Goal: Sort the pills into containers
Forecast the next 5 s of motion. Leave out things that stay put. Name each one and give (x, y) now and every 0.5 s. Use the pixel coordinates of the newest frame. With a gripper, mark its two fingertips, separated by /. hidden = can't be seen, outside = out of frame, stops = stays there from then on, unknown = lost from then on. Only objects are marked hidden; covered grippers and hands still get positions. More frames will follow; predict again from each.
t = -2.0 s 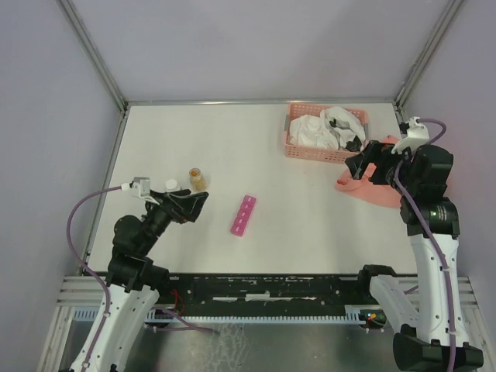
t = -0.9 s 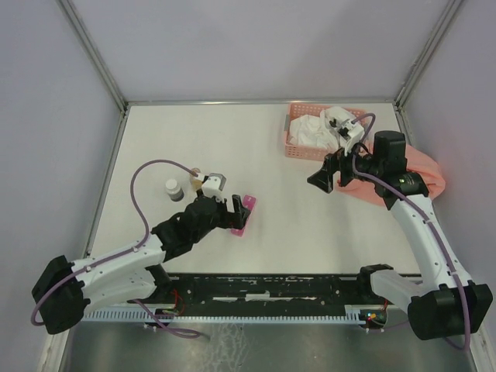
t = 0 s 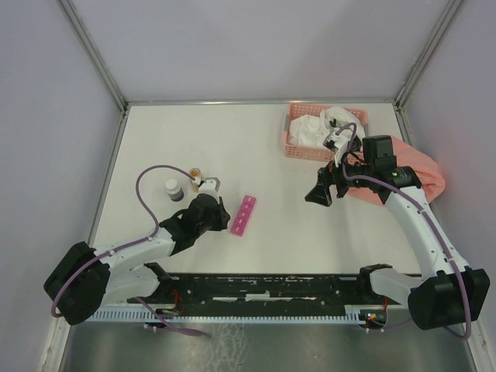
robot's left gripper: (226, 216)/(228, 216) (233, 226)/(233, 226) (265, 229)/(265, 229) (237, 215)/(249, 220) (217, 207)/(237, 215) (205, 201)/(228, 206) (204, 199)/(227, 204) stops
robot's right gripper: (305, 198)/(318, 182) (305, 199)/(317, 183) (299, 200)/(311, 186) (295, 218)/(301, 196) (284, 231)/(278, 203) (271, 227)/(267, 200) (268, 233)/(266, 208) (267, 233)/(267, 208) (267, 231)/(267, 206) (265, 230)/(267, 206) (259, 230)/(265, 207)

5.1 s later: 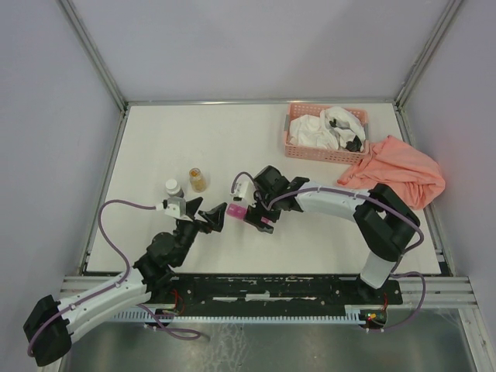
pink pill organizer: (248, 215) (248, 215) (247, 215) (250, 213) (257, 208) (256, 214) stops
robot's left gripper: (202, 197)/(225, 202) (200, 195)/(222, 200) (198, 197)/(219, 201) (214, 206)/(227, 207) (230, 215)/(241, 214) (245, 213)/(254, 212) (251, 215)/(258, 214) (256, 216)/(258, 216) (251, 212)/(253, 211) stops
robot's right gripper: (260, 230)/(266, 208) (259, 226)/(264, 210) (261, 225)/(264, 214) (263, 212)/(266, 201) (273, 215)/(272, 202) (274, 221)/(272, 209) (273, 222)/(271, 209) (274, 223)/(272, 210) (277, 226)/(273, 198) (274, 219)/(275, 194) (279, 207)/(283, 187)

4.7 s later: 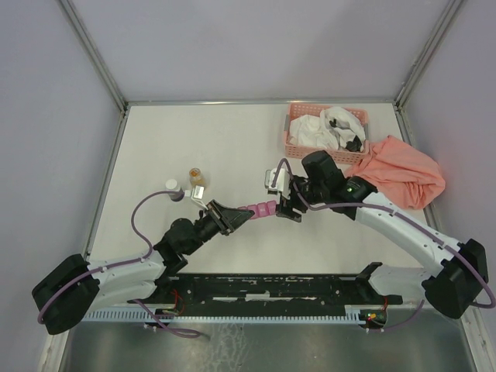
pink pill organizer: (253, 212) (255, 217) (257, 220) (259, 216) (263, 208) (269, 199) (274, 199) (271, 205) (268, 207) stops
robot's left gripper: (251, 212)/(253, 211) (253, 217)/(255, 217) (255, 221)/(257, 221) (254, 220)/(257, 220) (252, 214)/(254, 213) (268, 200)/(271, 198) (273, 201)/(276, 199) (264, 205)/(274, 200) (241, 206)/(256, 202) (218, 193)/(237, 194) (198, 178)/(222, 177)
robot's right gripper: (277, 214)/(279, 192) (280, 204)/(284, 186) (277, 203)/(280, 193) (275, 206)/(279, 194) (277, 200)/(283, 188) (279, 192)/(286, 182) (281, 191)/(288, 180) (281, 190)/(288, 180) (281, 191)/(288, 180) (283, 194)/(289, 183) (285, 194)/(291, 181)

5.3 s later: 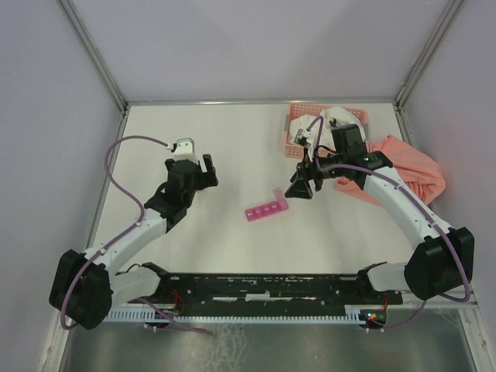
clear bottle of yellow pills: hidden (198, 180) (198, 180) (198, 180) (203, 178) (244, 200) (270, 212) (275, 208) (275, 206) stops
robot's left gripper: (189, 172)/(213, 169) (186, 171)/(205, 169) (186, 172)/(201, 171) (188, 173)/(201, 171) (195, 171)/(205, 170) (230, 185)/(236, 186) (258, 203)/(263, 205) (259, 200)/(264, 201) stops
robot's right gripper: (285, 194)/(291, 180) (285, 195)/(291, 181) (285, 195)/(291, 181) (285, 195)/(291, 181) (285, 195)/(291, 181) (290, 210)/(292, 186) (292, 224)/(286, 194) (277, 223)/(275, 196) (271, 220)/(271, 196) (270, 221)/(270, 197) (270, 219)/(270, 199)

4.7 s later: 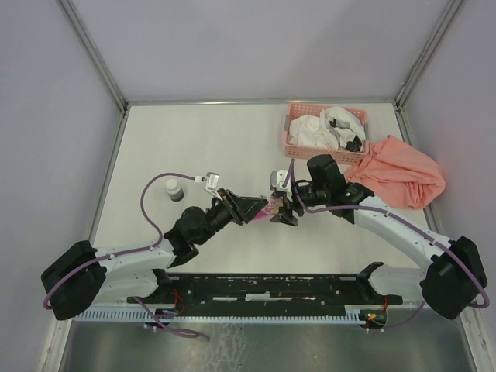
clear bottle of yellow pills: (275, 205) (275, 204) (274, 207) (275, 213) (280, 209) (299, 157) (292, 185) (286, 207) stops
robot's left gripper: (261, 198)/(266, 199) (261, 198)/(266, 199) (255, 194)/(263, 197) (239, 202)/(251, 221) (255, 213)/(263, 243) (239, 203)/(251, 228) (250, 191)/(260, 223) (265, 196)/(274, 225) (269, 200)/(275, 221) (274, 201)/(278, 218) (275, 207)/(277, 215)
robot's right gripper: (270, 220)/(270, 197) (270, 218)/(270, 201) (270, 220)/(270, 204) (274, 226)/(272, 209) (278, 231)/(273, 214) (293, 176)/(296, 161) (282, 208)/(279, 190) (283, 223)/(278, 206) stops

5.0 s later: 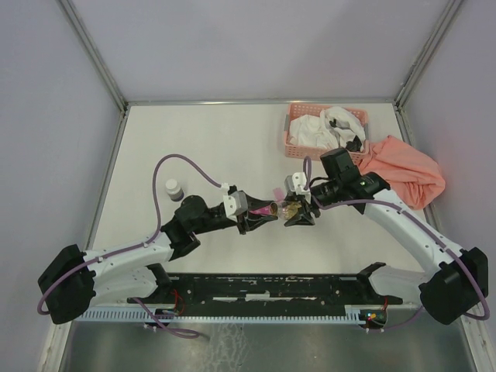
robot's left gripper: (275, 207)/(277, 215) (269, 204)/(273, 207) (263, 201)/(277, 211) (254, 203)/(267, 225) (258, 201)/(267, 234) (272, 200)/(277, 226) (275, 203)/(278, 218) (276, 206)/(279, 219) (272, 203)/(277, 213) (269, 204)/(275, 207) (259, 198)/(273, 205)

